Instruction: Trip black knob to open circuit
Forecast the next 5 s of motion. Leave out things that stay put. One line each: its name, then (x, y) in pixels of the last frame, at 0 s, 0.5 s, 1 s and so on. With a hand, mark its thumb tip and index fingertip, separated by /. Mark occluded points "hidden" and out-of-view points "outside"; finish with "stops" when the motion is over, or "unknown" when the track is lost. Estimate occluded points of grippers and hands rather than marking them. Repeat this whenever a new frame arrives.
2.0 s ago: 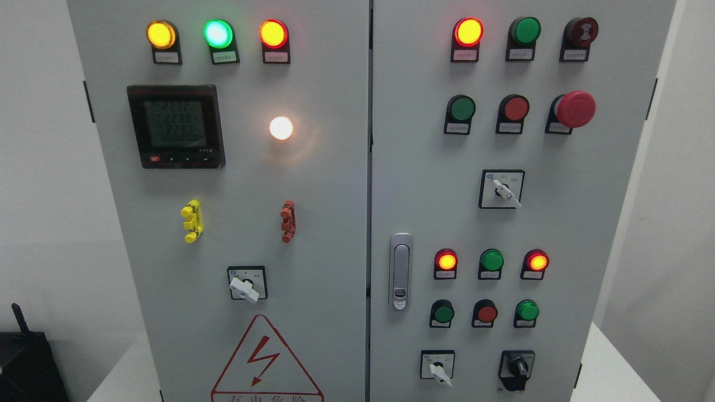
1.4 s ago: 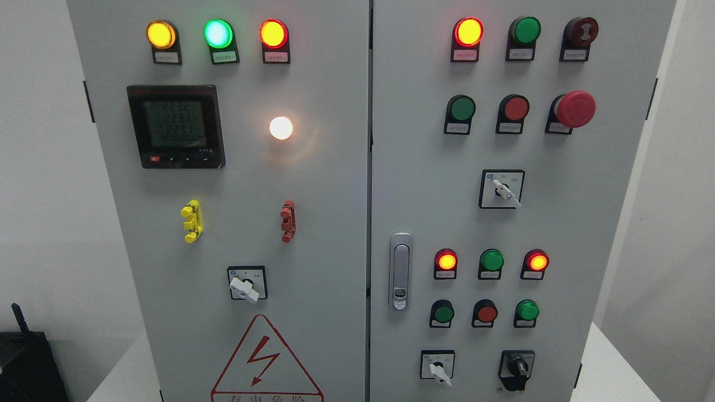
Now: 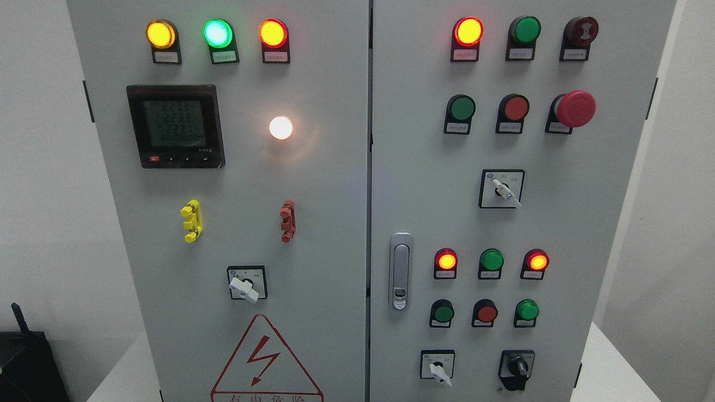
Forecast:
robot hand: outside outside outside outside outside (538, 401)/(545, 393) (533, 401)/(539, 389) (526, 401)/(531, 384) (521, 401)/(527, 383) (517, 401)/(524, 383) (514, 401)/(521, 383)

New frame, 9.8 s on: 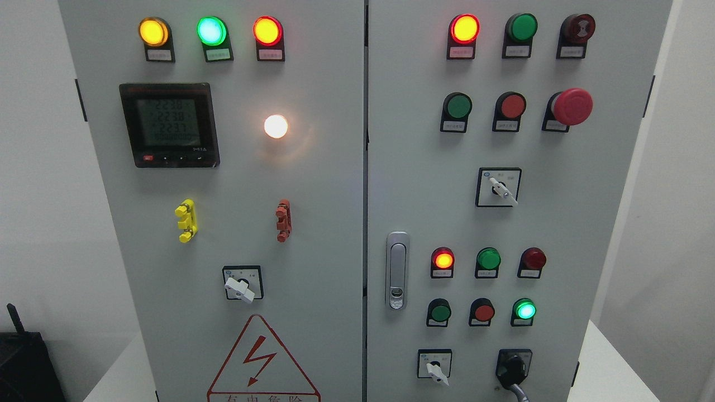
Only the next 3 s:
robot hand: (506, 401)/(513, 386) (511, 401)/(517, 384) (515, 401)/(521, 383) (519, 401)/(525, 381) (524, 401)/(529, 383) (532, 401)/(538, 394) outside

